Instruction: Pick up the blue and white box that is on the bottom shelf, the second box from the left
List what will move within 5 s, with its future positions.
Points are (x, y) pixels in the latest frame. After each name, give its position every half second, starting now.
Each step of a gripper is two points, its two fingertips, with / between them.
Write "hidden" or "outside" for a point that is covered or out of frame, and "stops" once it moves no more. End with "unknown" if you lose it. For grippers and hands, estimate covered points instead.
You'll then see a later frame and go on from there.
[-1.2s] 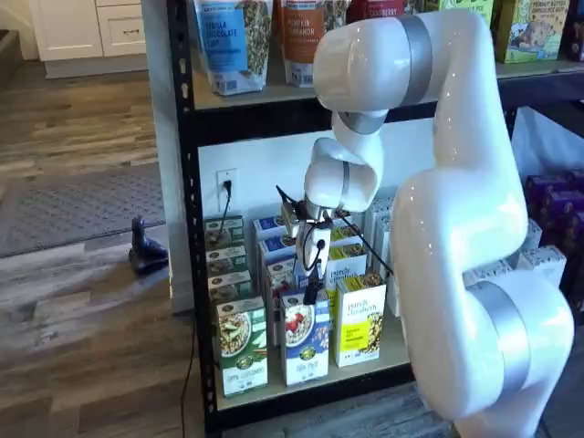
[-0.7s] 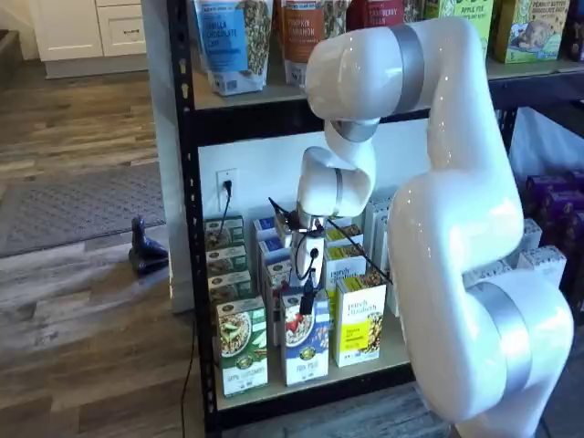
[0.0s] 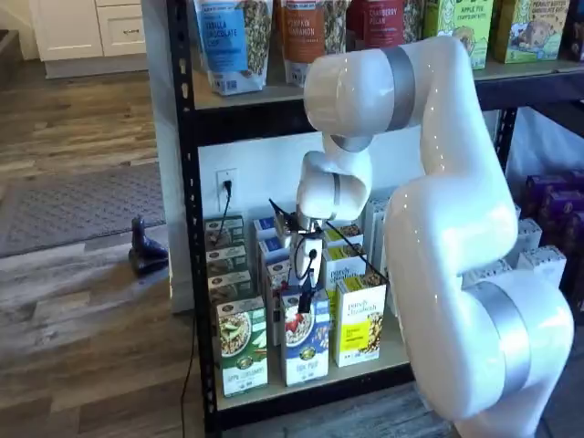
robot gripper: (304, 312)/(299, 290) (305, 314)/(300, 292) (305, 317)/(301, 295) (306, 319)/(301, 297) (308, 324)/(303, 302) (311, 326)/(305, 304) (310, 328)/(304, 307) (309, 329)/(304, 312) (307, 330)/(304, 316) stops

